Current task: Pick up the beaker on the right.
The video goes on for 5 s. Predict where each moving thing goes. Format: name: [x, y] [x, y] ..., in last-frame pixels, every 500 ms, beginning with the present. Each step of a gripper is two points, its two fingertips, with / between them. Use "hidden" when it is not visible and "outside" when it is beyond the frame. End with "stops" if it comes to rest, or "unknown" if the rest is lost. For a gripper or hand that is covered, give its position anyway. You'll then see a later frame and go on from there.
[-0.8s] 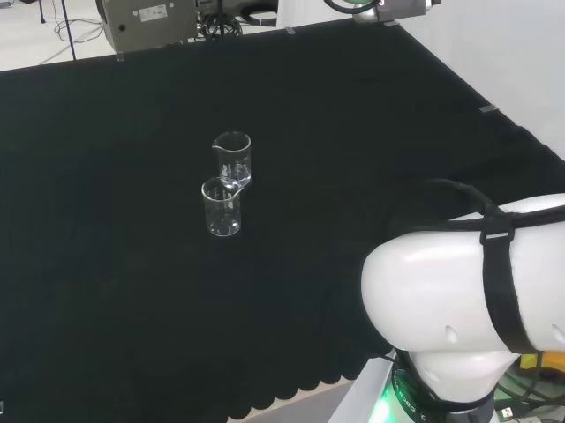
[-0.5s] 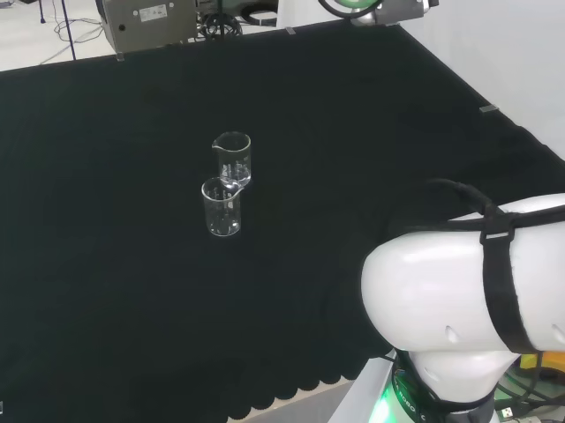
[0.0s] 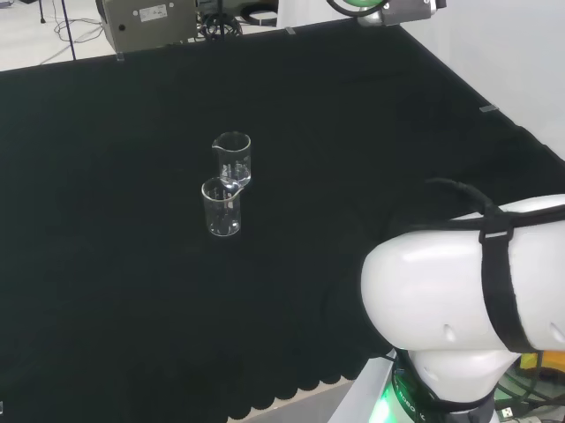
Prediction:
black and white robot gripper: outside outside [309, 28]/[318, 0] [301, 63]/[309, 30] [294, 97]/[300, 61] [282, 110]/[288, 72] [269, 118]/[273, 80] [258, 136]/[259, 99] [251, 144]/[249, 107] [246, 149]/[243, 111] [243, 154]/[240, 116]

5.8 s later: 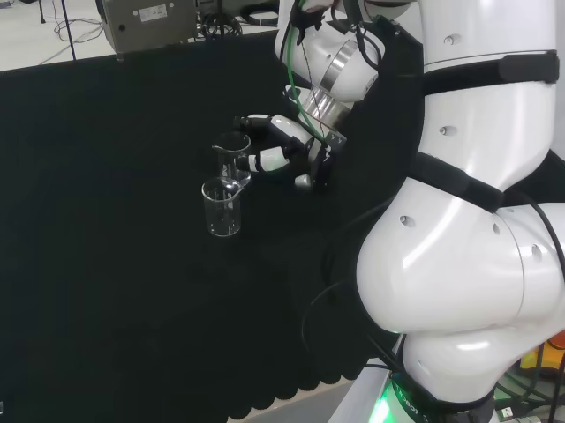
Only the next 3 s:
clear glass beaker: [234, 160] [234, 160] [234, 160] [234, 160] [233, 160] [234, 151] [236, 141]
black and white robot gripper: [237, 162]/[236, 123] [234, 164]/[233, 125] [231, 167]/[230, 127] [225, 167]/[224, 128] [223, 166]/[223, 130] [223, 160]/[226, 125] [224, 153]/[230, 118]

